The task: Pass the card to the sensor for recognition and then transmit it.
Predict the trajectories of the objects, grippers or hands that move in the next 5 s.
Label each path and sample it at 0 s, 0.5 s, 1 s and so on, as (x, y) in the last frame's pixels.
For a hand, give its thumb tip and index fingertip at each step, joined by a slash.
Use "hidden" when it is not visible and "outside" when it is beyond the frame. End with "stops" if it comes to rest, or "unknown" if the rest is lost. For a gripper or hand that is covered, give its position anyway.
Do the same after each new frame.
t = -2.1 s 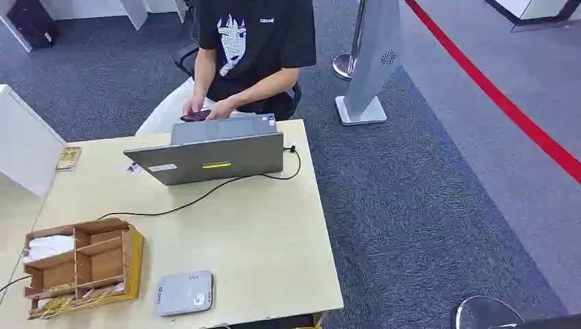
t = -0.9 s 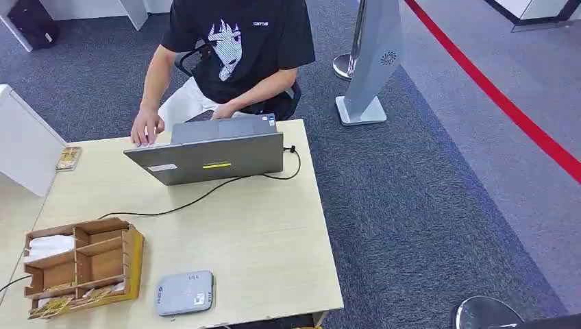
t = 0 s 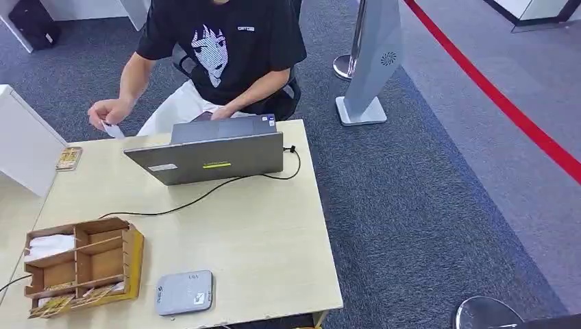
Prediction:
white ID card: (113, 129) (100, 136) (66, 162) (27, 147) (8, 159) (43, 215) (86, 259) (116, 276) (143, 285) (165, 293) (167, 293)
left robot hand: outside (20, 242)/(0, 227) (40, 189)/(4, 174) (12, 154)/(9, 142) outside (33, 227)/(37, 210) (77, 271)/(81, 255) (107, 286)/(111, 272) (134, 294)/(138, 282) (156, 301)/(160, 290) (158, 301)/(164, 289)
right robot hand: outside outside (394, 313)/(408, 301) (386, 303)/(400, 292) (382, 297)/(399, 289) (388, 301)/(405, 292) stops
human hand on the left: (108, 121)/(101, 128) (94, 132)/(85, 137) (63, 159)/(48, 165) (26, 140)/(17, 147) (27, 126)/(26, 135) (115, 103)/(114, 111) (183, 107)/(177, 113) (197, 108)/(189, 113) stops

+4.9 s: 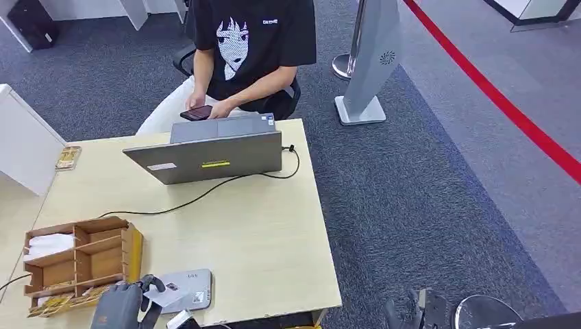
white ID card: (166, 293) (170, 295) (169, 297) (168, 297) (145, 269) (54, 177) (15, 138) (68, 137) (124, 149) (132, 156) (133, 156)
left robot hand: (157, 301)/(163, 289) (161, 303)/(166, 291) (160, 304)/(166, 293) (160, 304)/(166, 293) (136, 274)/(142, 262) (43, 182)/(48, 170) (2, 144)/(5, 128) (26, 159)/(9, 129) (64, 219)/(21, 168) (75, 283)/(30, 224) (73, 310)/(38, 251)
right robot hand: (389, 301)/(409, 292) (389, 301)/(409, 292) (389, 301)/(408, 292) (388, 301)/(407, 292) (384, 300)/(403, 291) (373, 296)/(391, 285) (365, 294)/(383, 282) (365, 296)/(382, 282) (375, 301)/(393, 287) (385, 303)/(404, 290) (386, 304)/(407, 292)
human hand on the left: (195, 107)/(188, 112) (193, 107)/(187, 112) (194, 107)/(187, 112) (194, 108)/(187, 112) (182, 112)/(174, 116) (119, 128)/(107, 134) (43, 132)/(37, 139) (64, 129)/(60, 139) (126, 139)/(112, 145) (190, 123)/(180, 126) (209, 117)/(204, 121)
human hand on the right: (210, 116)/(207, 121) (202, 116)/(205, 121) (203, 117)/(205, 121) (206, 117)/(206, 121) (206, 117)/(207, 121) (213, 117)/(211, 121) (219, 116)/(216, 121) (222, 115)/(219, 120) (224, 114)/(221, 119) (230, 114)/(226, 119) (231, 114)/(226, 119)

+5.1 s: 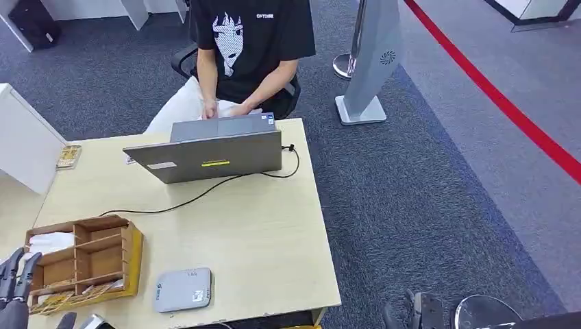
yellow card in clear holder: (54, 304) (54, 304) (54, 304) (54, 304) (54, 304) (54, 304) hidden (87, 287) (88, 287) (34, 209) hidden
left robot hand: (72, 314)/(39, 254) (71, 314)/(50, 253) (70, 317)/(61, 254) (67, 323)/(70, 260) (68, 325)/(77, 263) (81, 309)/(79, 248) (93, 305)/(85, 247) (86, 293)/(87, 273) (83, 291)/(86, 280) (36, 215)/(38, 204) outside
right robot hand: (386, 304)/(407, 293) (385, 302)/(404, 289) (383, 299)/(402, 287) (379, 298)/(399, 285) (376, 296)/(396, 284) (374, 296)/(395, 284) (373, 295)/(393, 282) (372, 295)/(392, 282) (371, 294)/(391, 280) (368, 295)/(388, 279) (357, 293)/(376, 275)
human hand on the left: (211, 116)/(206, 121) (212, 116)/(207, 121) (212, 117)/(206, 121) (211, 117)/(205, 121) (210, 117)/(203, 121) (210, 116)/(204, 121) (209, 116)/(204, 121) (217, 114)/(211, 119) (214, 114)/(208, 120) (166, 96)/(165, 107) (31, 113)/(31, 146)

